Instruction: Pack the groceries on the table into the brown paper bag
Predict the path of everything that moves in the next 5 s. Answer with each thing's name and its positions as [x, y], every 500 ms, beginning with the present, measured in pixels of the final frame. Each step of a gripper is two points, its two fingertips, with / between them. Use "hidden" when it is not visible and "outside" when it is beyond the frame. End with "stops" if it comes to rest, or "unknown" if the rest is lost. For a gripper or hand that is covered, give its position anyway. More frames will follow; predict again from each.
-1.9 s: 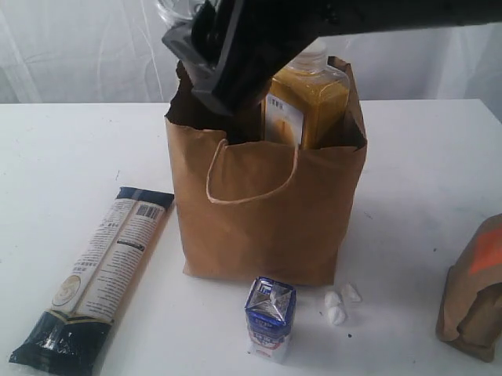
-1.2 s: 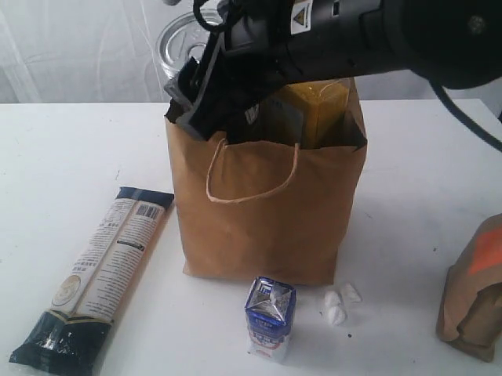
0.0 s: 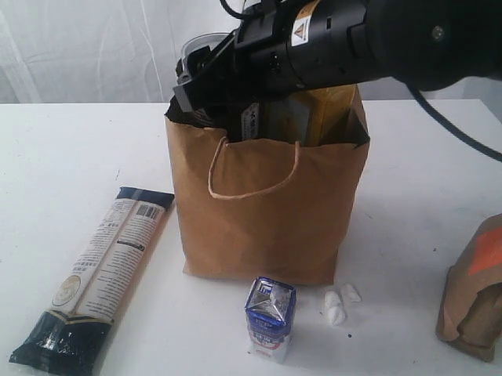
clear jar with dark contents: [220, 101] [220, 93] [209, 128] hidden hidden hidden hidden hidden hidden hidden hidden
black robot gripper: [196, 108]/[209, 80] [192, 96]/[206, 69] [196, 111]/[234, 121] [187, 98]/[214, 110] [221, 48]/[240, 51] [242, 19]/[255, 16] outside [328, 303]/[376, 233] [316, 305]/[358, 233] [279, 327]/[310, 265] [255, 341]/[282, 295]

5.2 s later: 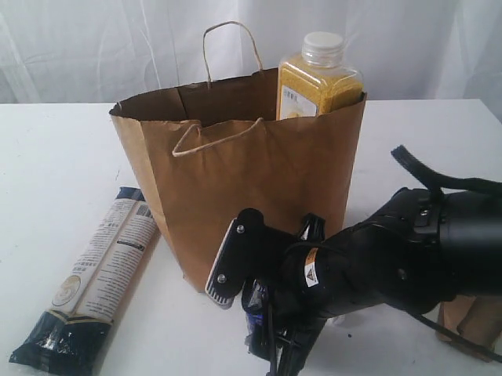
small blue and white carton: [268, 316] [263, 312] hidden hidden [220, 40] [222, 64] [224, 97] [222, 110] hidden hidden hidden
black robot gripper: [251, 341]/[278, 302] [251, 325]/[278, 298] outside outside [204, 55]/[232, 43] [204, 73]/[235, 62] [210, 99]/[237, 91] [201, 113]/[231, 109] [170, 99]/[211, 105] [184, 47]/[231, 57] outside

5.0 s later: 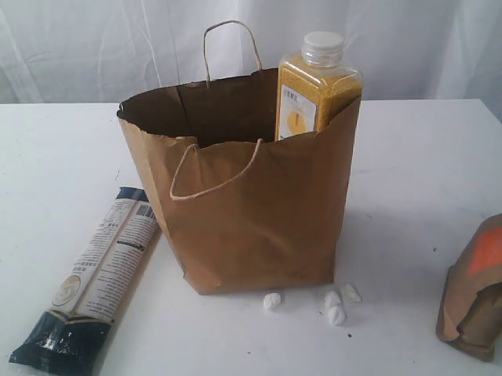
brown pouch with orange label: [478, 288] [478, 288] [478, 288] [478, 288] [483, 224] [487, 161] [462, 94] [325, 34] [226, 45] [220, 79] [221, 111]
black robot gripper: outside outside outside [463, 197]/[491, 233] outside outside outside outside [260, 19]/[245, 4] [237, 73]/[219, 39] [234, 113]/[222, 85]

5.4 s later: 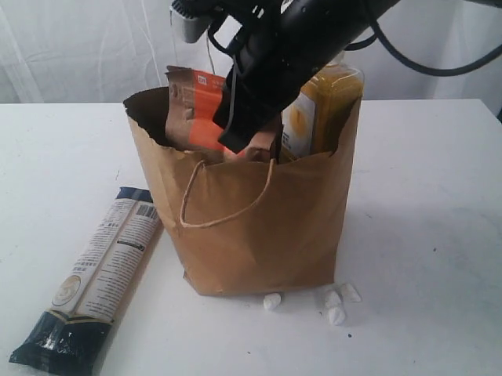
brown pouch with orange label: [222, 136] [202, 166] [222, 177] [226, 184] [229, 188] stops
black robot gripper: [231, 145]/[224, 121] [213, 132]/[255, 153] [212, 92]/[247, 100] outside outside outside outside [439, 338]/[424, 299] [370, 320]/[388, 286] [335, 306]/[359, 276] [326, 299]/[348, 272]

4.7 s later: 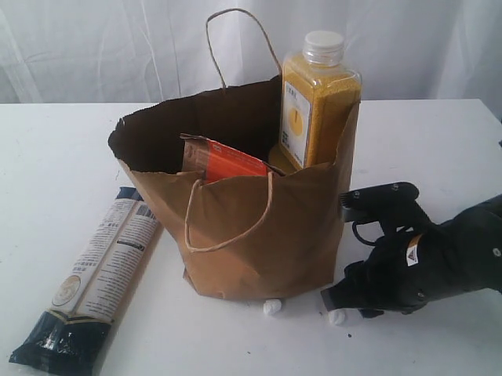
small white lump: hidden hidden hidden hidden hidden [414, 128] [307, 83] [264, 91] hidden hidden hidden
black robot gripper: [325, 301]/[348, 273] [326, 298]/[347, 271] [324, 302]/[346, 277] [329, 308]/[352, 287] [353, 300]/[372, 270] [399, 215]/[404, 173] [289, 123]/[305, 92] [241, 124]/[263, 99] [245, 118]/[266, 84] [255, 105]/[275, 60] [299, 135]/[324, 90]

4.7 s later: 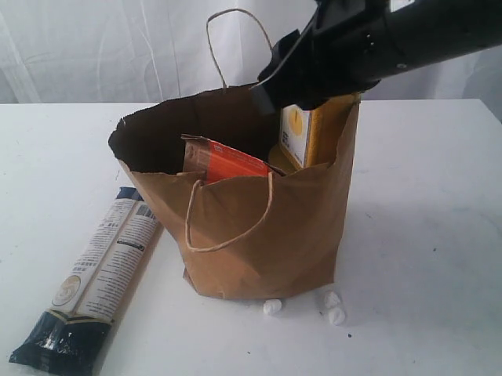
small white lump: [336, 315] [336, 315] [336, 315] [336, 315] hidden hidden hidden hidden hidden [352, 298] [375, 256]
black robot gripper: [259, 99]/[278, 51] [326, 159]/[354, 116] [394, 219]/[429, 181] [415, 297]/[449, 263] [356, 337]/[370, 303] [311, 354]/[319, 325] [303, 324]/[326, 296] [301, 330]/[326, 302] [306, 334]/[332, 313] [326, 328]/[346, 304] [376, 311]/[372, 263]

